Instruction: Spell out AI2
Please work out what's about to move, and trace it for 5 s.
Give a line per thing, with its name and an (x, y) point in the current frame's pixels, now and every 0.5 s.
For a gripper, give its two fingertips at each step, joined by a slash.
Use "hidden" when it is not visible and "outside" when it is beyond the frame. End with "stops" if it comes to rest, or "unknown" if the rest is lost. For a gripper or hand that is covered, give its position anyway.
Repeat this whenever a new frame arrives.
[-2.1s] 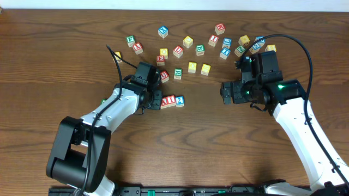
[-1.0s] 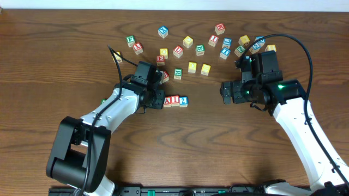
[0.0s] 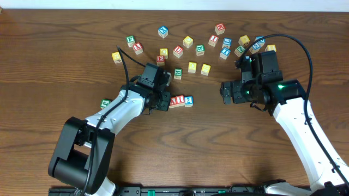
robot's left gripper: (161, 101)/(167, 102) (161, 99)/(166, 100) (155, 103)/(160, 104) (159, 104)/(163, 105) (161, 101)/(166, 101) (163, 100)/(168, 100) (164, 99)/(168, 99) (156, 92)/(160, 92) (113, 93)/(132, 91) (108, 92)/(129, 89) (108, 91)/(129, 89)
robot's right gripper: (221, 91)/(247, 87) (221, 91)/(247, 87) (222, 91)/(249, 87) (223, 91)/(249, 87) (223, 91)/(249, 87) (223, 91)/(249, 87) (223, 91)/(249, 87) (220, 95)/(245, 92) (212, 96)/(212, 96) (201, 100)/(201, 100) (194, 100)/(194, 100)

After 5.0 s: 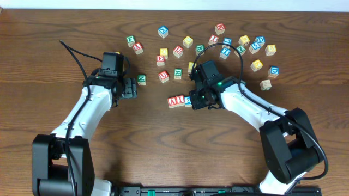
robot's right gripper: (194, 100)/(194, 100) (193, 100)/(193, 100) (192, 100)/(192, 100) (196, 92)/(196, 92) (193, 82)/(193, 82) (192, 81)/(192, 81) (186, 85)/(186, 85) (181, 87)/(181, 87) (177, 91)/(177, 91) (178, 93)/(178, 93) (178, 94)/(178, 94)

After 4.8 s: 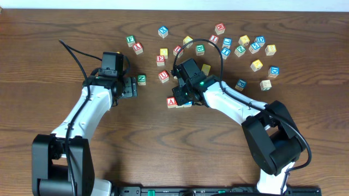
robot's right gripper: (178, 94)/(178, 94) (176, 91)/(176, 91) (171, 93)/(171, 93) (168, 96)/(168, 96) (169, 96)/(169, 96) (171, 95)/(171, 95) (183, 90)/(183, 90) (180, 92)/(180, 92) stops

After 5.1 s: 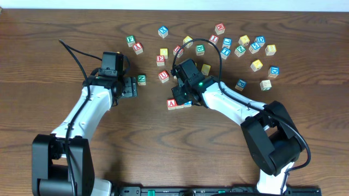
robot's left gripper: (108, 90)/(129, 87) (110, 90)/(132, 88) (126, 94)/(148, 94) (141, 105)/(151, 104) (148, 107)/(149, 107) (162, 107)/(163, 107) (163, 108)/(164, 108) (164, 108)/(165, 108) (164, 106)/(165, 106) (165, 104)/(166, 104) (165, 102)/(166, 102)
robot's right gripper: (179, 93)/(179, 93) (184, 87)/(184, 87) (206, 73)/(206, 73) (212, 70)/(212, 70) stops

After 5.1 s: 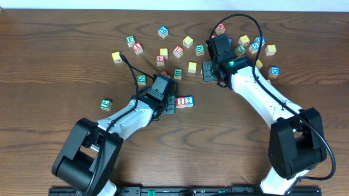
robot's left gripper: (165, 102)/(166, 102) (165, 102)/(166, 102) (164, 105)/(165, 105) (164, 106)/(165, 106) (165, 106)/(166, 106) (166, 107)/(167, 107) (161, 105)/(166, 105) (150, 103)/(159, 103) (123, 80)/(144, 76) (112, 74)/(137, 69) (112, 74)/(137, 69)
robot's right gripper: (212, 69)/(212, 69) (212, 69)/(212, 69) (212, 69)/(212, 69) (212, 69)/(212, 69) (212, 69)/(212, 69) (212, 69)/(212, 69) (212, 69)/(212, 69) (212, 69)/(212, 69) (205, 63)/(231, 59) (231, 69)/(265, 66) (248, 81)/(286, 78)

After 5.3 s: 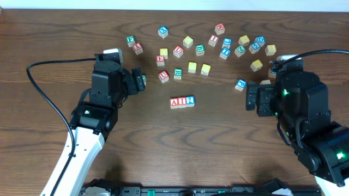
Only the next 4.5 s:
robot's left gripper: (112, 74)/(137, 69) (112, 74)/(137, 69) (112, 74)/(137, 69) (100, 89)/(127, 85) (93, 105)/(121, 105) (98, 103)/(125, 106) (106, 108)/(132, 111) (108, 111)/(132, 114) stops

